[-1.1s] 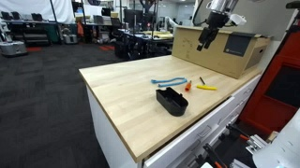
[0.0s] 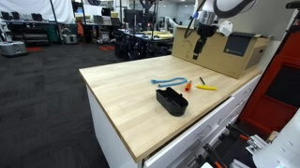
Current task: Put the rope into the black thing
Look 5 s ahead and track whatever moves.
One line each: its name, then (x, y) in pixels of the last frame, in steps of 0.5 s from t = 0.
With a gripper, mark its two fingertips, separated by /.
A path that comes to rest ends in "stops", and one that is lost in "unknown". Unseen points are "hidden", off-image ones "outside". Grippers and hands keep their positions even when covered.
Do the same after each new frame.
blue rope: (170, 82) (170, 82) (170, 82) (170, 82) (170, 82) (170, 82) (170, 82) (169, 82) (168, 81) (165, 80) (164, 80)
gripper: (199, 52)/(195, 59) (187, 56)/(188, 65) (181, 64)/(187, 73) (175, 71)/(183, 79) (172, 75)/(180, 83) (168, 77)/(176, 84) (166, 78)/(174, 86) (166, 77)/(174, 84) (166, 77)/(172, 83) (167, 79)/(169, 81) (165, 80)/(166, 81)

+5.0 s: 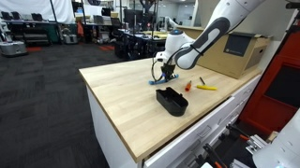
blue rope: (164, 80) (168, 76) (175, 72) (177, 73) (175, 74) (168, 77) (157, 76) (155, 78) (159, 83) (162, 88) (164, 91)
gripper: (165, 80)/(166, 81) (169, 76)/(170, 77) (178, 71)/(179, 72) (175, 75)/(176, 76) (175, 75)/(176, 76) (166, 78)/(166, 79) (155, 74)/(154, 74) (152, 74)/(151, 74) (157, 80)/(155, 80) (160, 85)/(158, 86) (162, 88)/(160, 89)

